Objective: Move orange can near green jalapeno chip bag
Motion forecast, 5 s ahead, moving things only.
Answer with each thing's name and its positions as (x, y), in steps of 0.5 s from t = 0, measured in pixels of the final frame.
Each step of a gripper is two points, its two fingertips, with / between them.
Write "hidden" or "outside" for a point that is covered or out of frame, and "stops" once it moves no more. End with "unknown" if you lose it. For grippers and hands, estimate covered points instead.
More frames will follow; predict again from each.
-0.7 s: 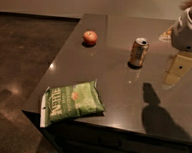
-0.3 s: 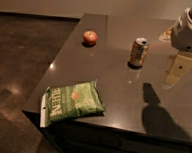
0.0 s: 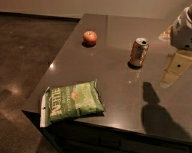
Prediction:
orange can: (139, 52) (139, 52) (139, 52) (139, 52) (139, 52) (139, 52) (138, 52) (135, 53) (129, 59) (122, 67) (119, 71)
robot gripper with yellow fingers: (164, 86)/(160, 38) (154, 74)/(157, 34) (146, 64)/(155, 31) (139, 57)/(152, 30) (135, 56)/(148, 33) (133, 56)/(143, 38) (131, 55)/(138, 43) (129, 54)/(135, 43) (124, 61)/(129, 48) (117, 70)/(122, 54) (113, 75)/(117, 58)

